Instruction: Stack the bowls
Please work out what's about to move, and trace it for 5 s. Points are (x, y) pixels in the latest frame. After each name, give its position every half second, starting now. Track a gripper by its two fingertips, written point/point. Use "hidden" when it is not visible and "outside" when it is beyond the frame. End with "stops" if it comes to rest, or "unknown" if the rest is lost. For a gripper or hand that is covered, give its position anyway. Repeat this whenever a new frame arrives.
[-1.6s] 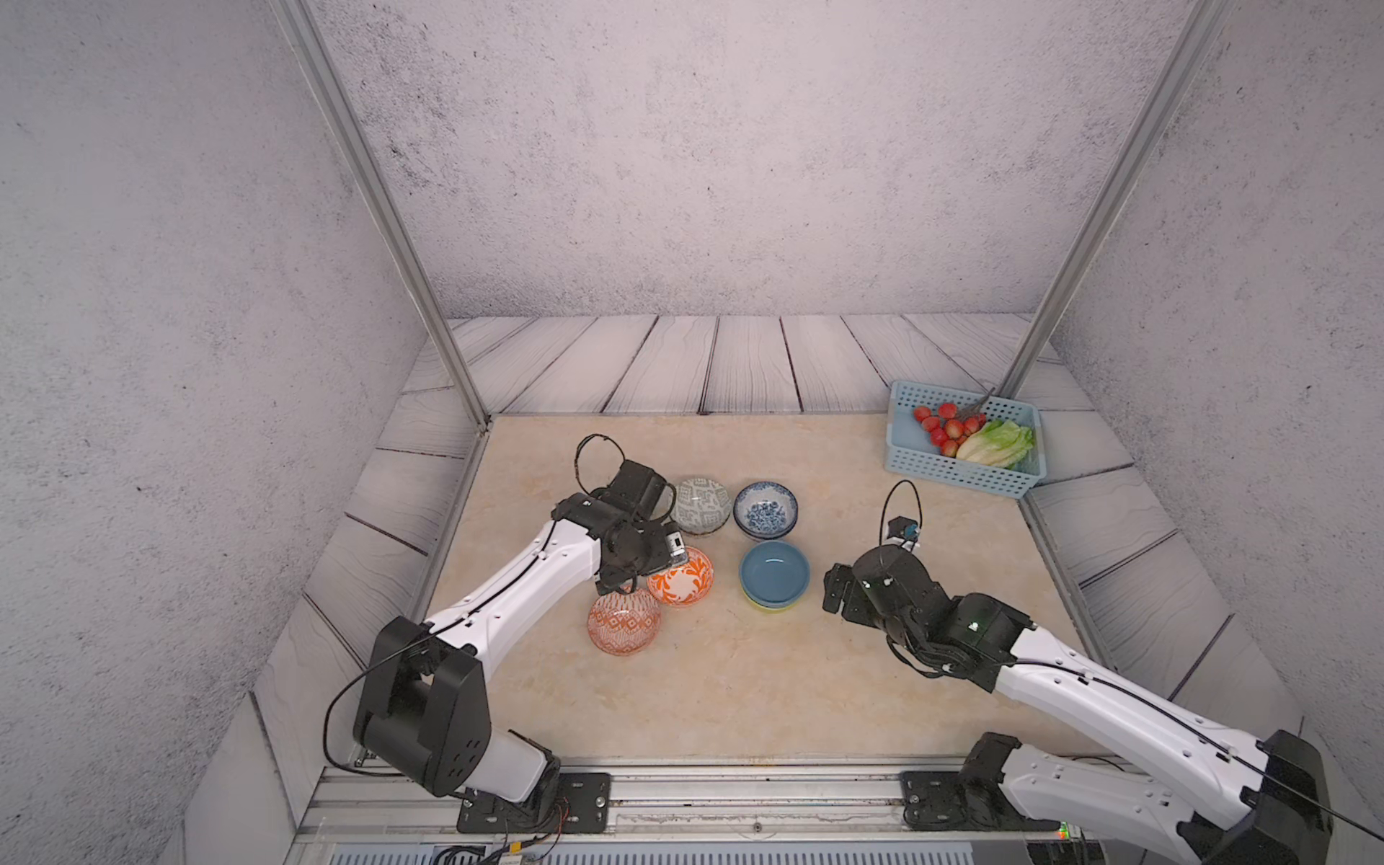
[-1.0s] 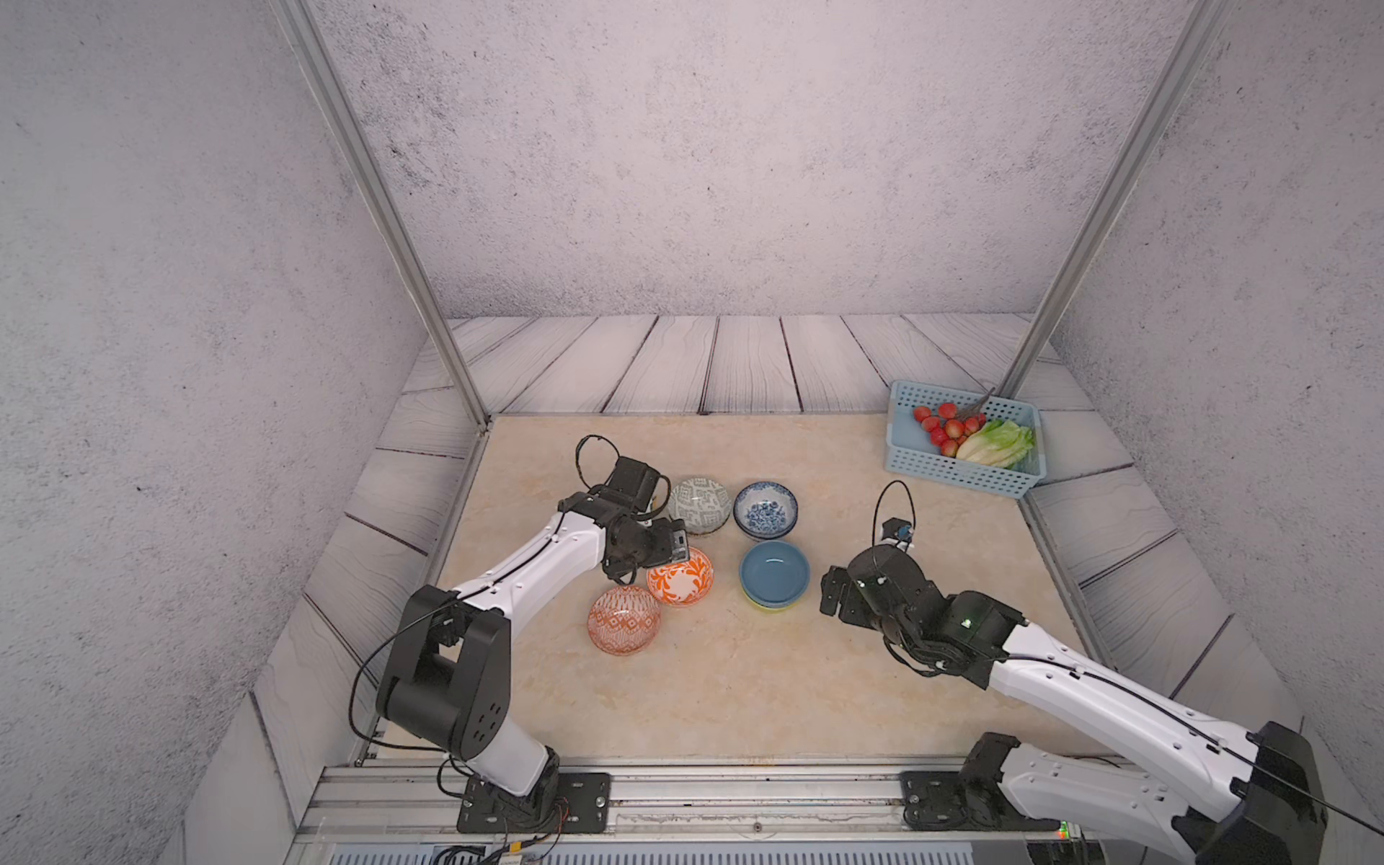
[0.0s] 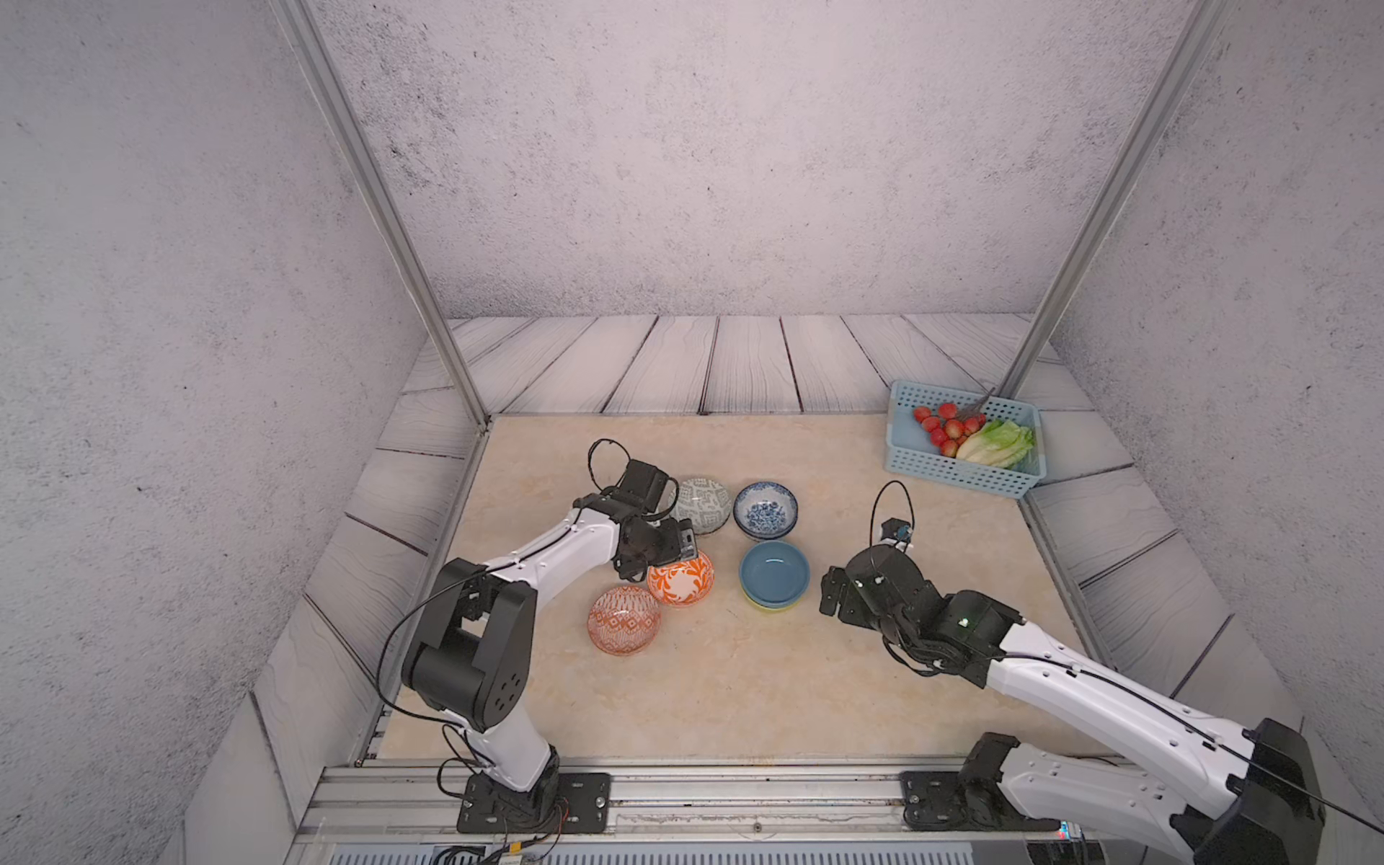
red geometric patterned bowl: (623, 618) (623, 618) (623, 618) (623, 618) (623, 618) (628, 618) (638, 620) (632, 620) (642, 587) (675, 573) (694, 565)
robot's left gripper: (650, 565)/(696, 551) (658, 569)/(703, 553) (663, 566)/(709, 550) (603, 565)/(656, 543) (573, 635)/(612, 617) (596, 648)/(616, 638) (610, 638)/(613, 637) (598, 641)/(601, 640) (610, 602)/(613, 600) (656, 584)/(658, 582) (665, 578)/(667, 576)

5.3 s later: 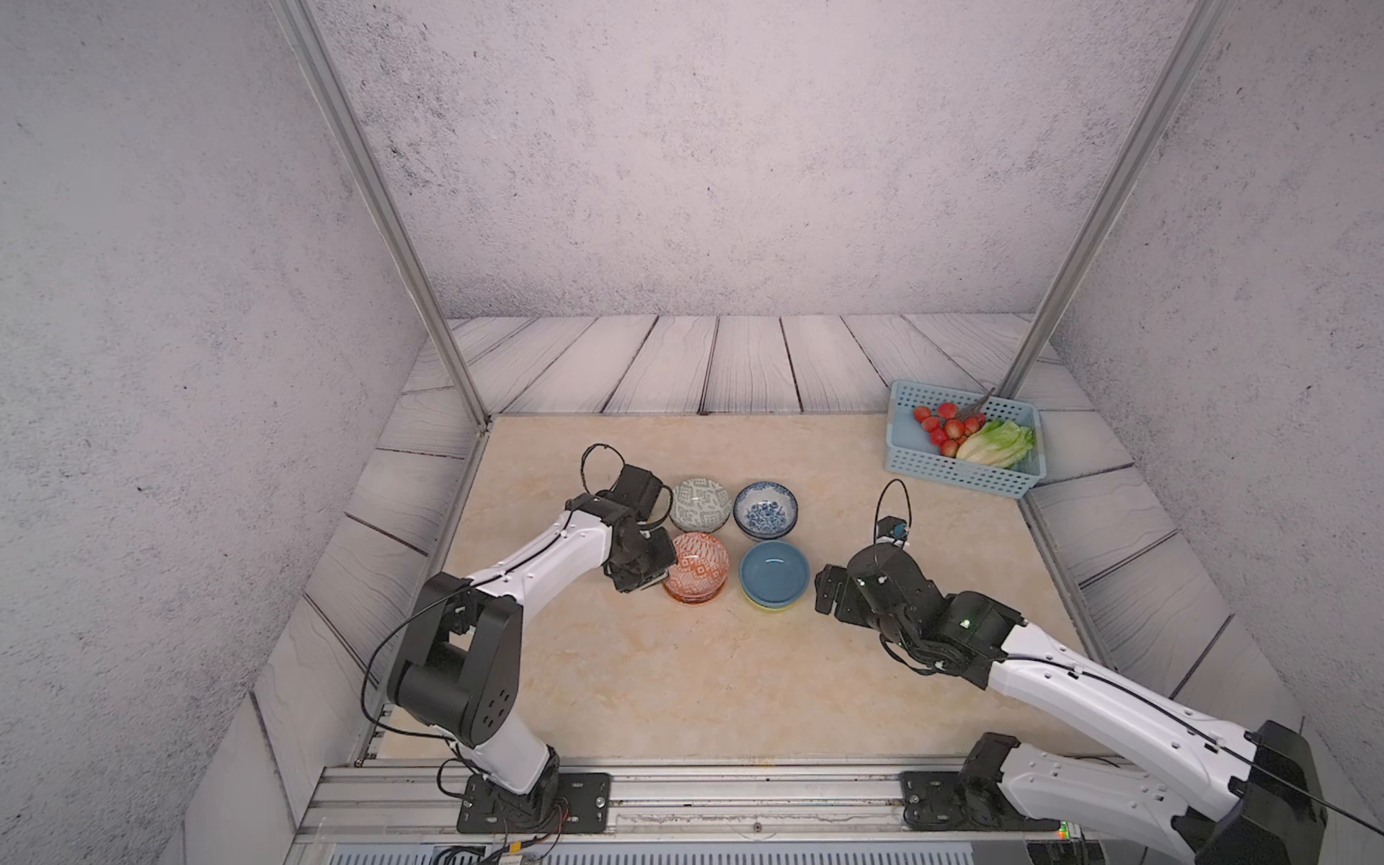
robot's left gripper: (665, 578)/(667, 577) (666, 579)/(668, 578) (661, 580)/(675, 574) (658, 574)/(669, 569) (662, 576)/(662, 575) (648, 578)/(664, 571) (585, 555)/(643, 536) (531, 532)/(593, 518) (512, 534)/(569, 522) (513, 535)/(569, 526) (529, 531)/(584, 528)
robot's right gripper: (818, 578)/(875, 592) (818, 578)/(875, 592) (818, 578)/(875, 592) (818, 578)/(875, 591) (819, 579)/(875, 592) (819, 579)/(876, 592) (828, 574)/(887, 587) (893, 532)/(959, 541) (912, 540)/(972, 548) (908, 533)/(967, 538) (902, 532)/(960, 535)

